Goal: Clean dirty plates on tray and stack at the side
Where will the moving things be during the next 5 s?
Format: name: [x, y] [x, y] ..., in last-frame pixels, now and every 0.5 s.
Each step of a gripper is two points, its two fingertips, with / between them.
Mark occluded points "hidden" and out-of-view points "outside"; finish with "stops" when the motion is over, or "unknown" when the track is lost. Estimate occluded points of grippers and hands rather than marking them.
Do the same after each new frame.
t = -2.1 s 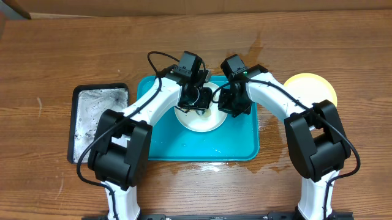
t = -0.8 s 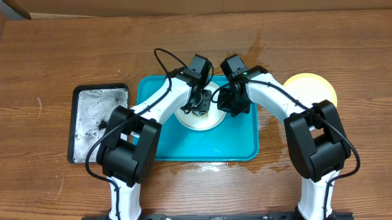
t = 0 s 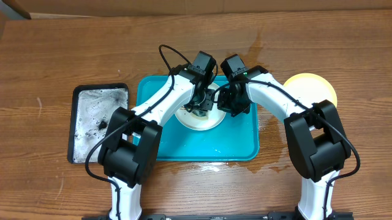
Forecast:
robot's left gripper: [199, 105]/[205, 106] [203, 108]/[203, 108] [202, 109]/[202, 109] [200, 109]/[200, 109] [192, 107]/[192, 107] [186, 105]/[186, 105] [180, 103]/[180, 103] [174, 101]/[174, 101] [171, 100]/[171, 100] [158, 91]/[158, 91] [143, 87]/[143, 87]

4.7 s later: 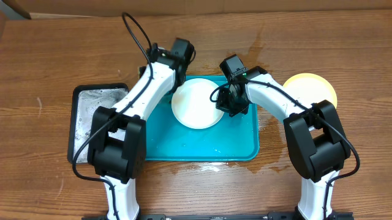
white plate: [198, 103] [197, 101] [197, 99] [196, 98] [186, 98] [167, 90] [125, 99] [87, 100] [79, 94] [86, 94] [107, 98]
yellow and green sponge: hidden hidden hidden [86, 75] [86, 72] [60, 61] [50, 59] stops
robot's left gripper: [144, 81]/[144, 81] [135, 98]/[135, 98] [99, 82]/[99, 82] [83, 77]/[84, 77] [85, 73]/[85, 73] [60, 64]/[60, 64] [49, 63]/[49, 63] [52, 59]/[53, 59] stops
robot's right gripper: [225, 110]/[225, 110] [225, 110]/[225, 110] [230, 107]/[230, 107] [223, 101]/[223, 101] [217, 101]/[217, 101] [198, 88]/[199, 88] [154, 96]/[154, 96] [116, 88]/[116, 88] [103, 78]/[103, 77] [108, 84]/[108, 84] [138, 85]/[138, 85]

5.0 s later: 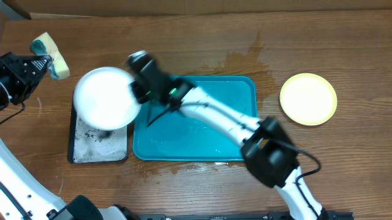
white plate: [107, 98] [200, 65] [318, 67] [312, 84] [309, 96] [309, 99] stops
yellow and green sponge: [50, 56] [48, 62] [63, 64] [64, 66] [63, 71] [71, 87] [84, 106] [90, 129] [91, 140] stops
robot's left gripper: [50, 59]/[50, 59] [48, 65]/[48, 65] [61, 66]/[61, 66] [63, 69]/[63, 69] [60, 72]/[60, 72] [63, 84]/[63, 84] [85, 106]/[85, 106] [83, 119]/[99, 106] [81, 85]/[99, 66] [71, 91]/[93, 72] [69, 92]/[91, 73]
robot's right gripper: [138, 85]/[138, 85] [236, 67]/[236, 67] [345, 83]/[345, 83] [339, 106]/[339, 106] [331, 109]/[339, 115] [316, 102]/[329, 112] [283, 96]/[297, 103] [273, 92]/[290, 99] [274, 70]/[299, 81] [274, 69]/[299, 79] [282, 56]/[308, 66]

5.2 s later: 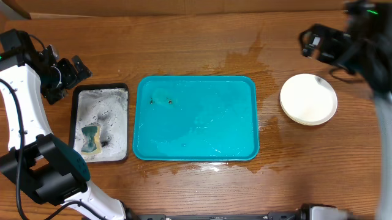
robot's left gripper: [68, 92]/[91, 74] [68, 93]/[91, 74] [68, 92]/[91, 74] [68, 93]/[91, 74] [68, 93]/[91, 74] [68, 93]/[91, 74] [68, 93]/[91, 74] [67, 88]/[92, 70] [53, 109]/[102, 103] [71, 132]/[114, 127] [79, 110]/[116, 112]
robot's right gripper: [304, 38]/[338, 46] [385, 123]/outside [330, 114]/[370, 117] [306, 116]/[340, 118] [301, 118]/[333, 120] [295, 121]/[325, 124] stops

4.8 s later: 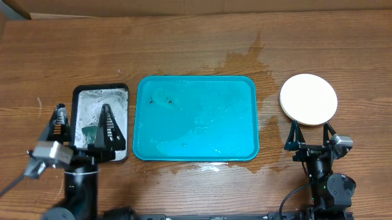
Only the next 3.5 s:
robot's left gripper: [63, 104]/[105, 104] [90, 119]/[122, 119] [108, 130]/[137, 126] stops

